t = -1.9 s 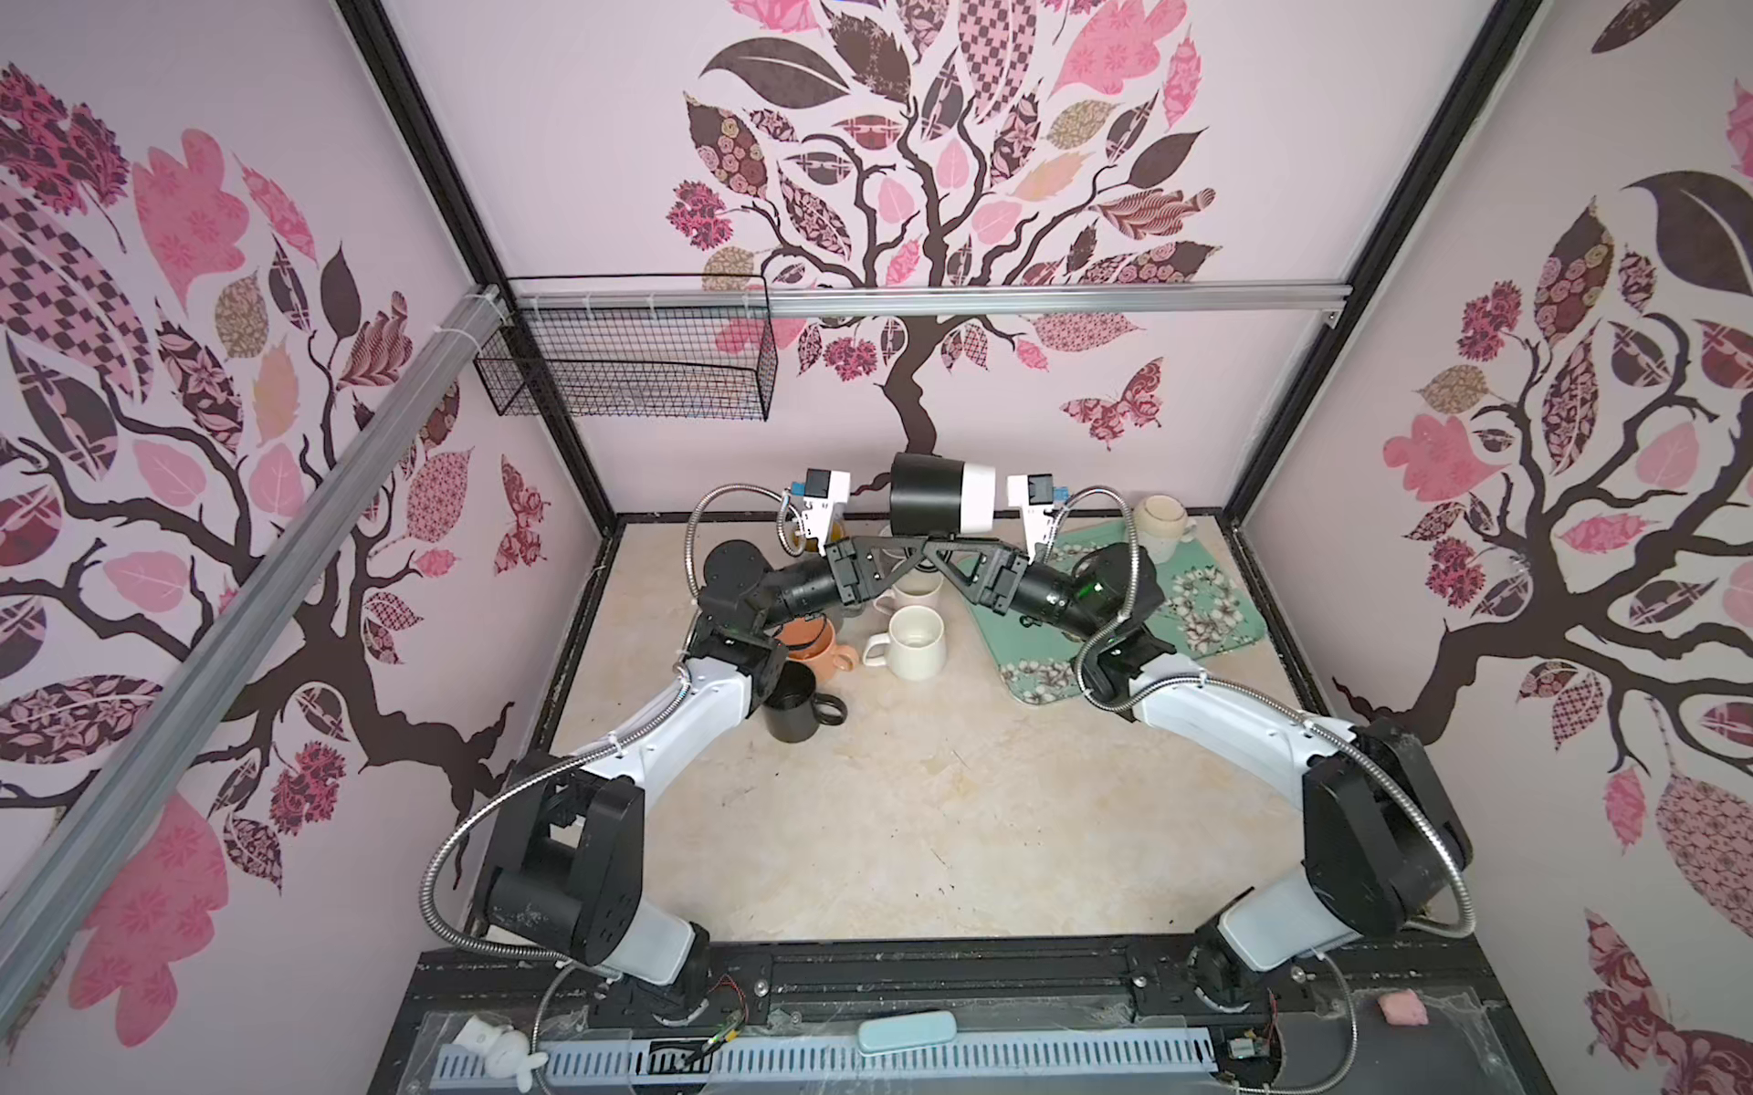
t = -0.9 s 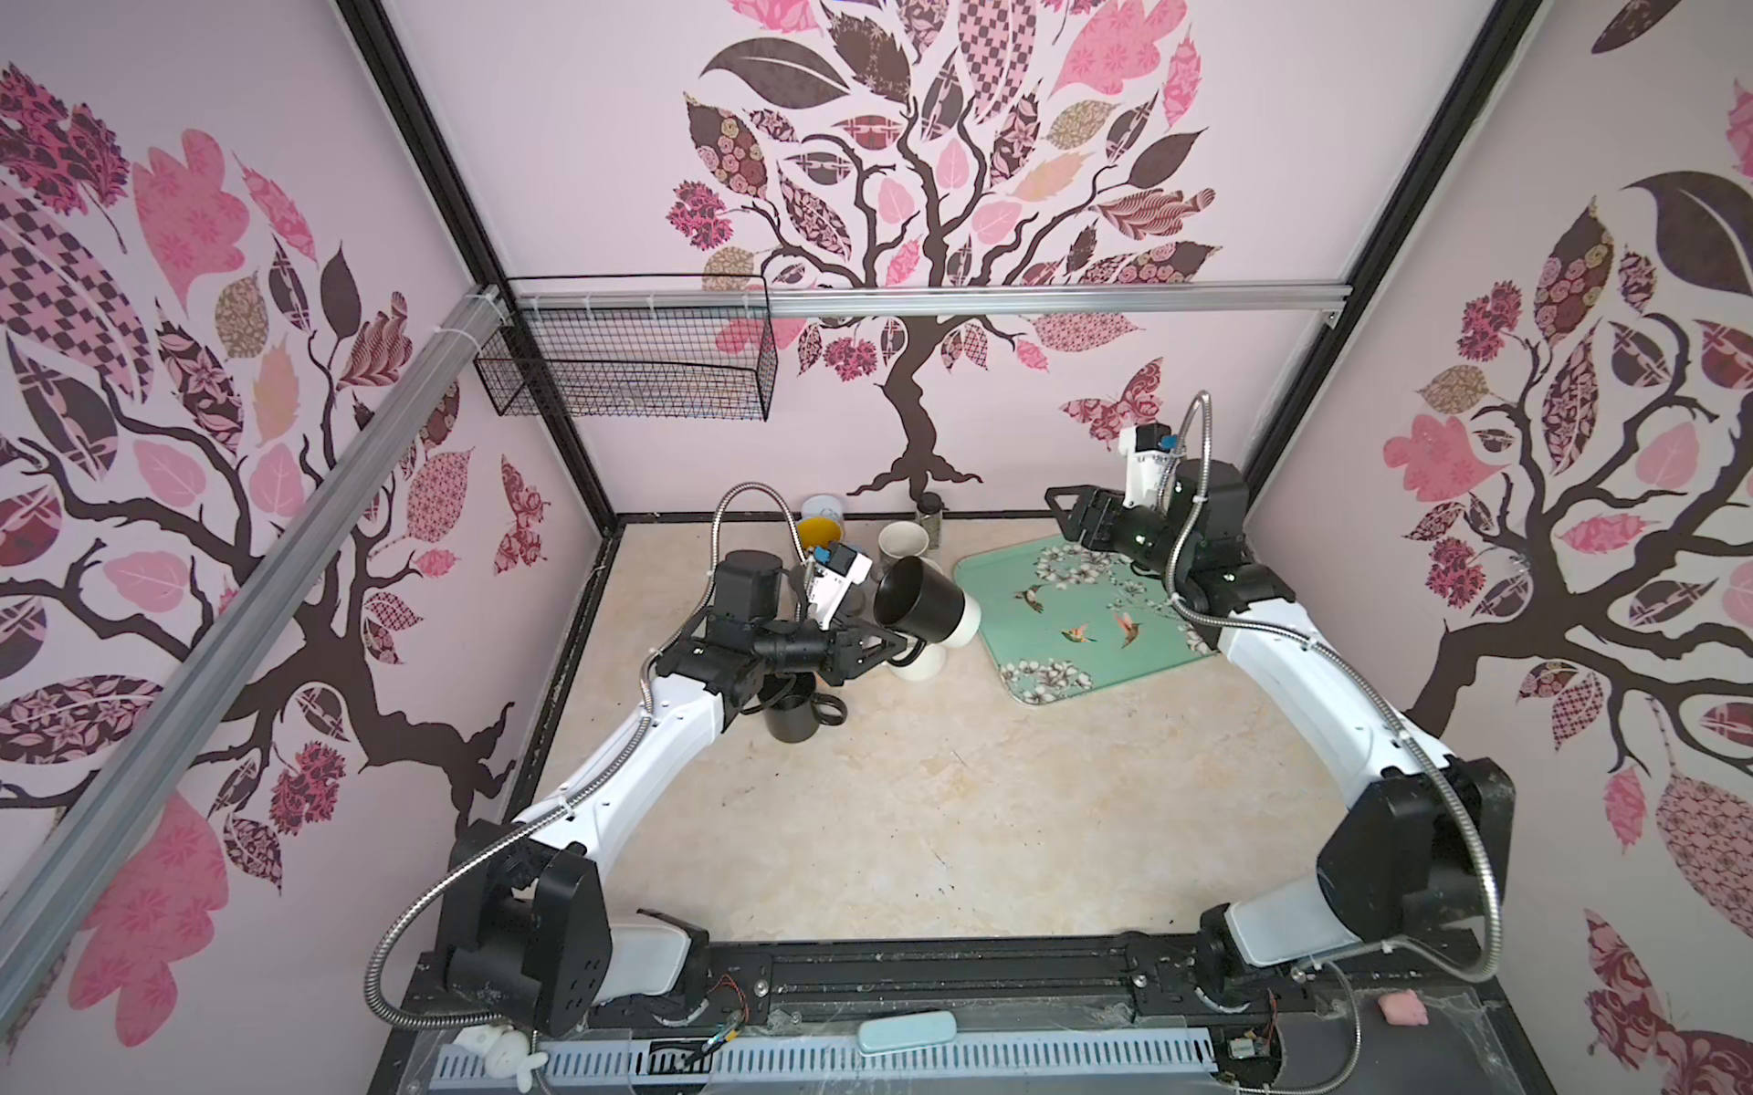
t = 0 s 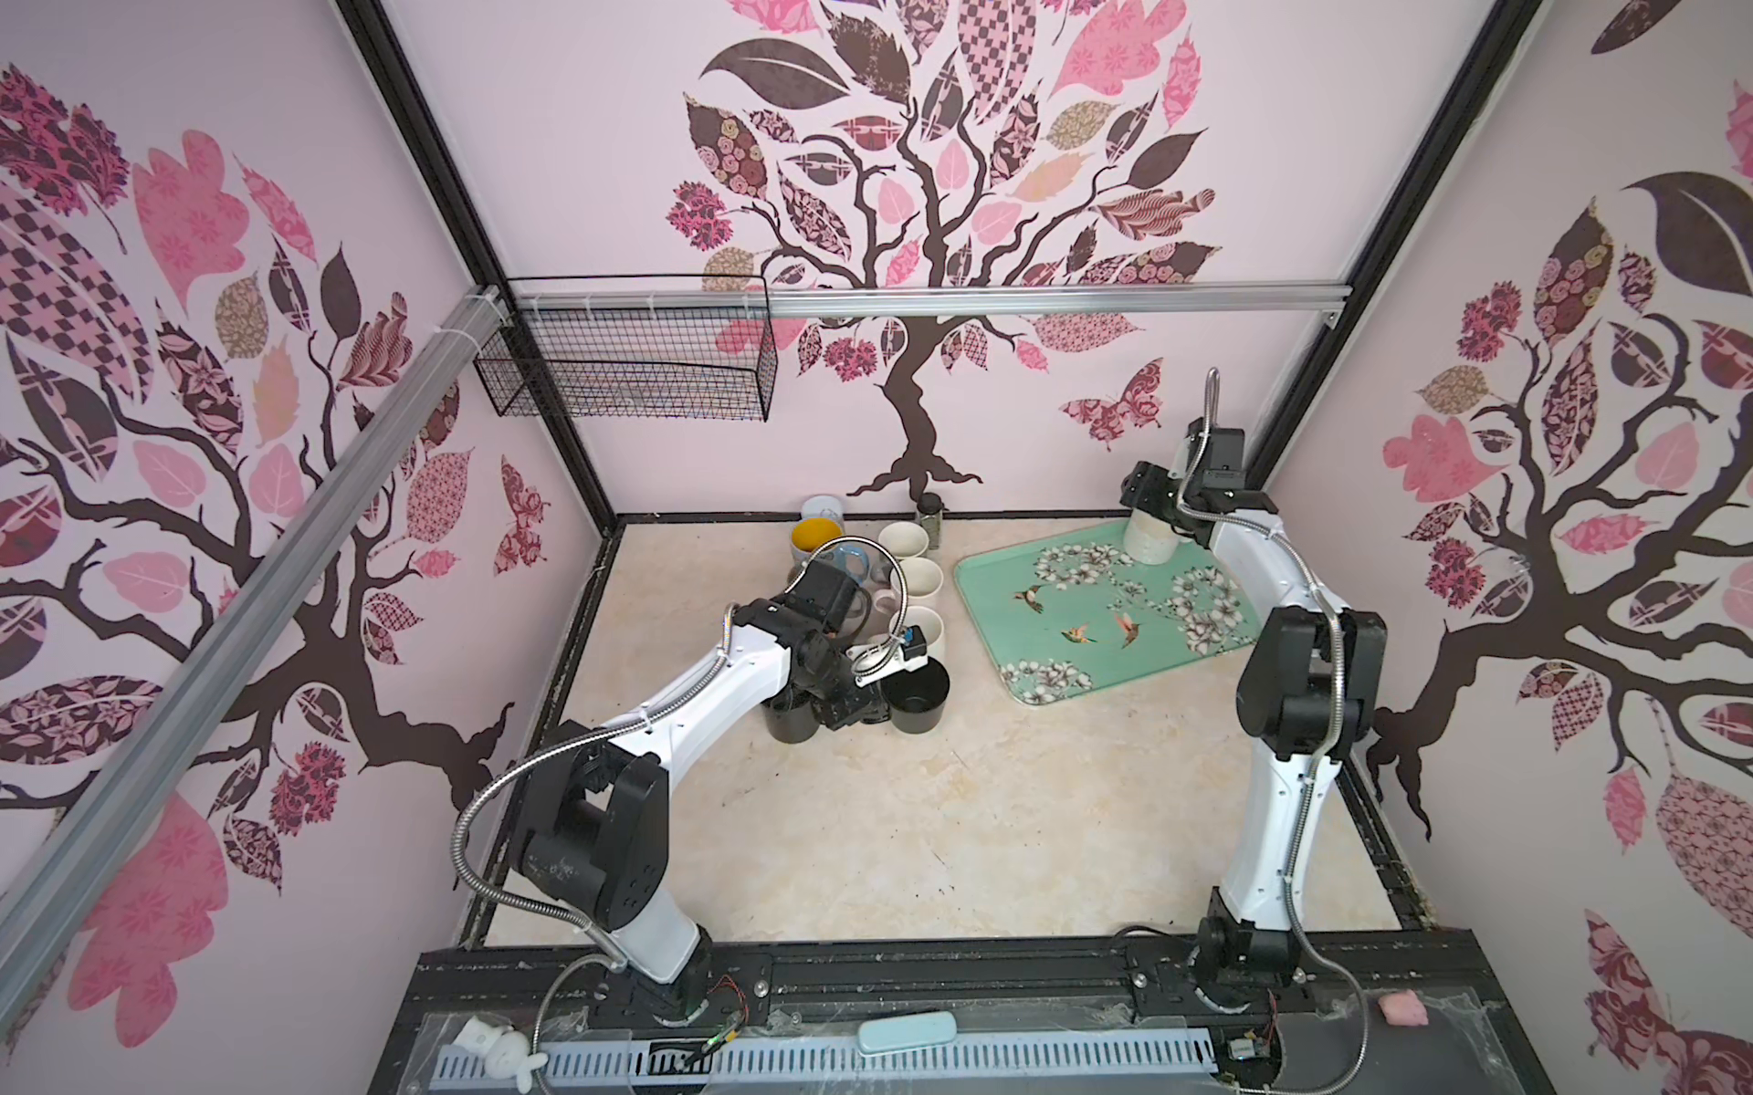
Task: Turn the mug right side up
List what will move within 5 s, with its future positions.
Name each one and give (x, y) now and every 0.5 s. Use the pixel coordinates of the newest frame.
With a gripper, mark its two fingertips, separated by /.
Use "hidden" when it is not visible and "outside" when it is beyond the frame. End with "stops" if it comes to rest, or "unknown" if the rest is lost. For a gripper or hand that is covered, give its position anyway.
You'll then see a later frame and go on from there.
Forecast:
cream mug: (1153, 534) (1153, 534) (1153, 534) (1151, 534) (1138, 537) (1118, 561) (1068, 600) (1066, 600) (1057, 604) (1028, 612) (1022, 611)
left gripper: (885, 698)/(879, 714) (884, 691)/(879, 708) (883, 688)/(879, 705) (882, 685)/(879, 704) (880, 672)/(874, 695) (882, 654)/(866, 682) (896, 657)/(874, 682) (930, 671)/(919, 700) (937, 673)/(929, 704) (937, 673)/(929, 704) (917, 676)/(902, 708)
right gripper: (1126, 482)/(1134, 509) (1140, 478)/(1146, 508) (1142, 481)/(1149, 511) (1148, 489)/(1158, 518) (1149, 503)/(1160, 529) (1137, 537)/(1148, 558) (1087, 569)/(1101, 594) (1103, 567)/(1119, 587) (1087, 600)/(1105, 616) (1069, 625)/(1084, 644) (1022, 636)/(1035, 658)

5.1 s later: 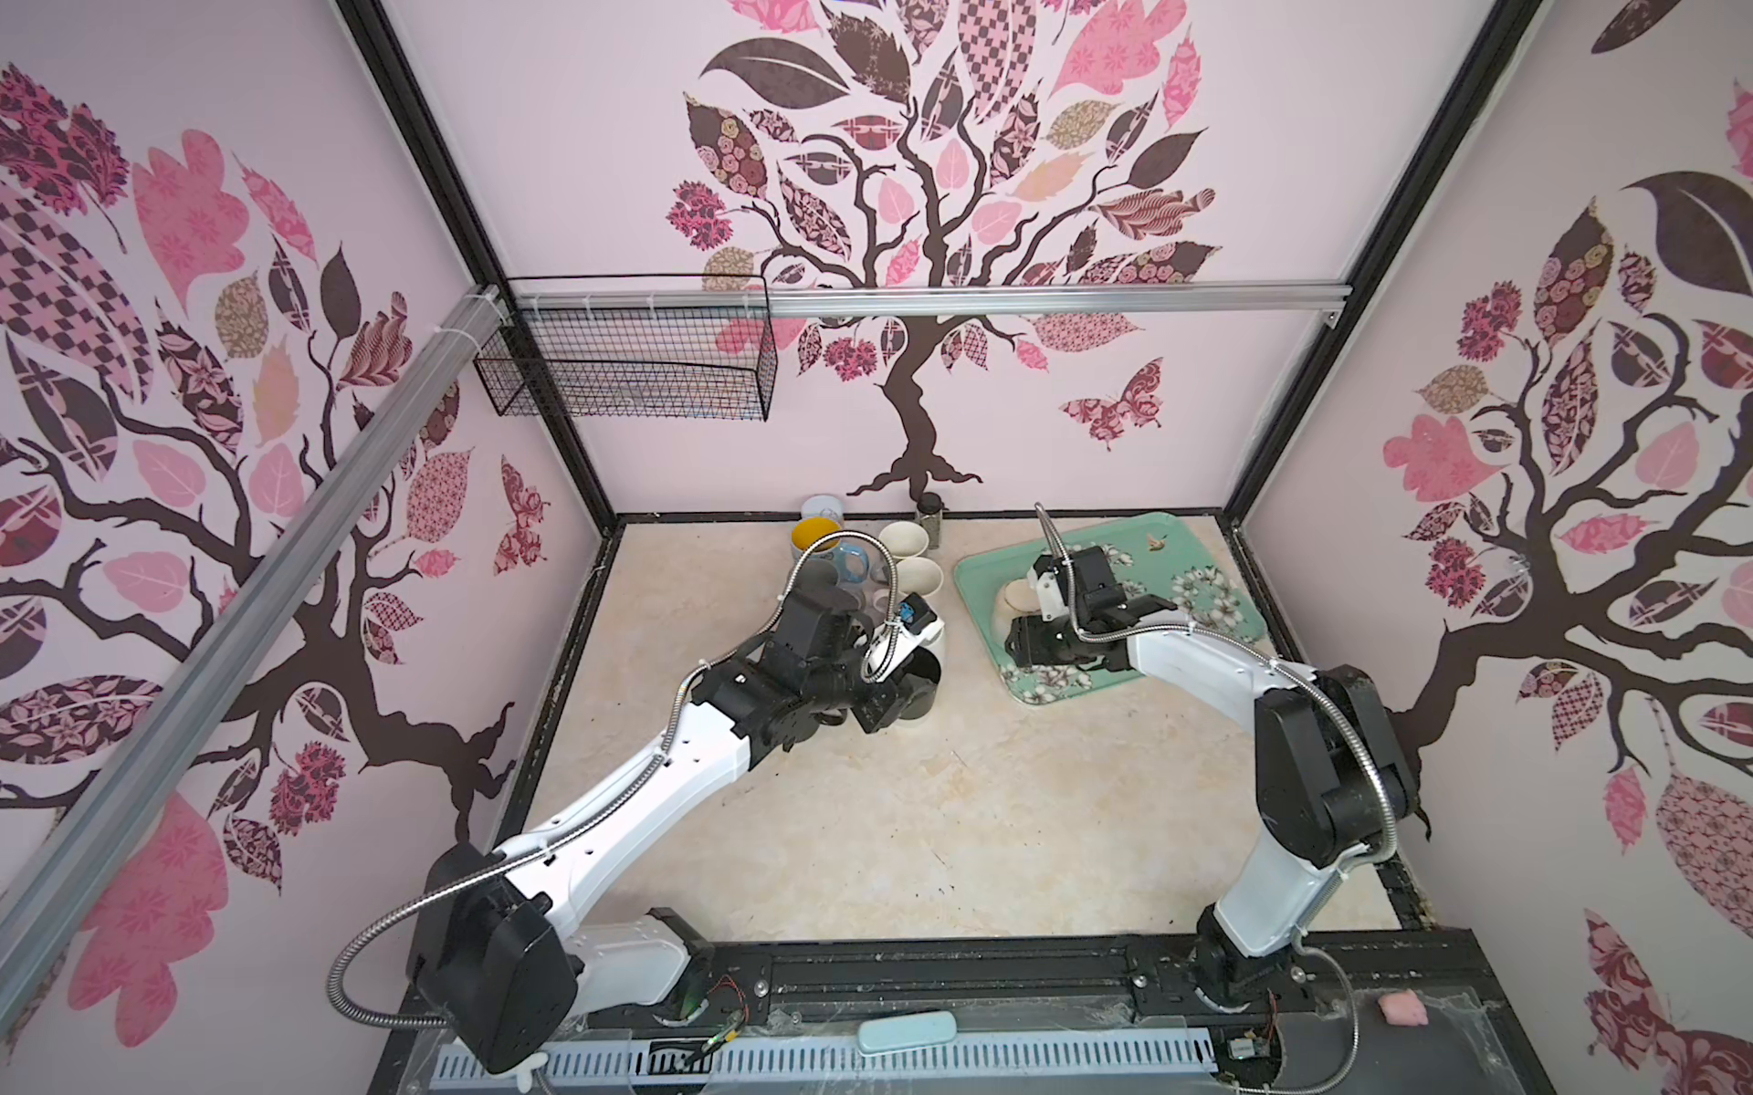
cream mug: (1022, 610) (1022, 610) (1022, 608) (1026, 590) (1030, 572) (1007, 547) (983, 523) (965, 531) (960, 537) (955, 558) (936, 609)
left gripper: (912, 676)/(896, 709) (904, 679)/(885, 712) (904, 679)/(885, 712) (926, 657)/(907, 688) (948, 635)/(929, 665) (952, 610)/(934, 641) (956, 586)/(939, 616) (962, 581)/(954, 598) (961, 583)/(955, 597) (951, 604)/(943, 618) (929, 656)/(921, 669)
right gripper: (1011, 638)/(1024, 660) (1016, 632)/(1027, 652) (1016, 635)/(1030, 654) (1024, 621)/(1037, 636) (1033, 608)/(1044, 619) (1011, 589)/(1018, 601) (989, 569)/(991, 583) (974, 576)/(978, 590) (971, 581)/(972, 600) (973, 587)/(968, 614) (1001, 581)/(989, 606)

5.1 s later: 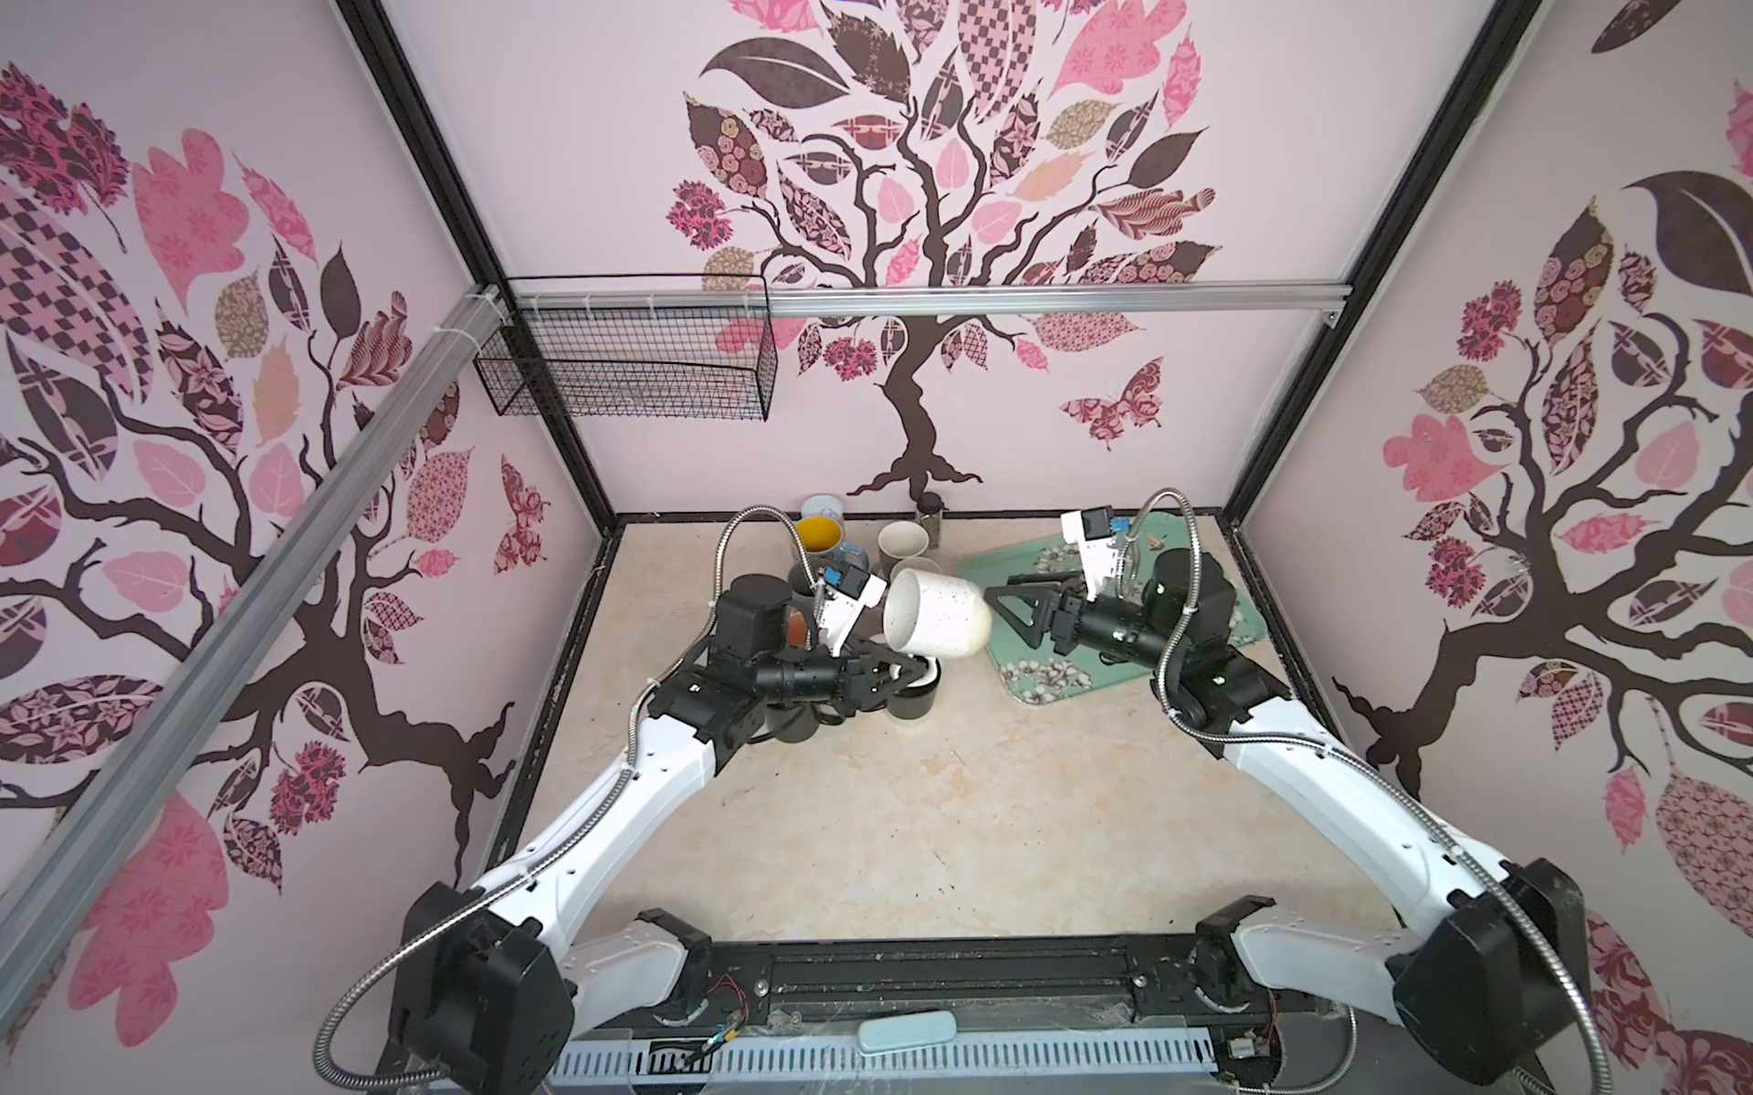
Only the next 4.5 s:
cream mug: (934, 616) (924, 683) (928, 754) (919, 767) (913, 751) stops
left gripper: (926, 662)/(918, 676) (901, 716)/(892, 731) (893, 763)/(883, 780) (887, 770)/(876, 786) (882, 751)/(871, 768) (854, 706)/(837, 732) (754, 649)/(752, 687) (698, 635)/(713, 679) (717, 646)/(730, 690) (736, 656)/(747, 700)
right gripper: (1005, 580)/(991, 605) (1020, 578)/(1032, 607) (1016, 588)/(1038, 623) (1022, 619)/(1044, 657) (1063, 639)/(1069, 680) (1107, 665)/(1102, 710) (1130, 655)/(1119, 702) stops

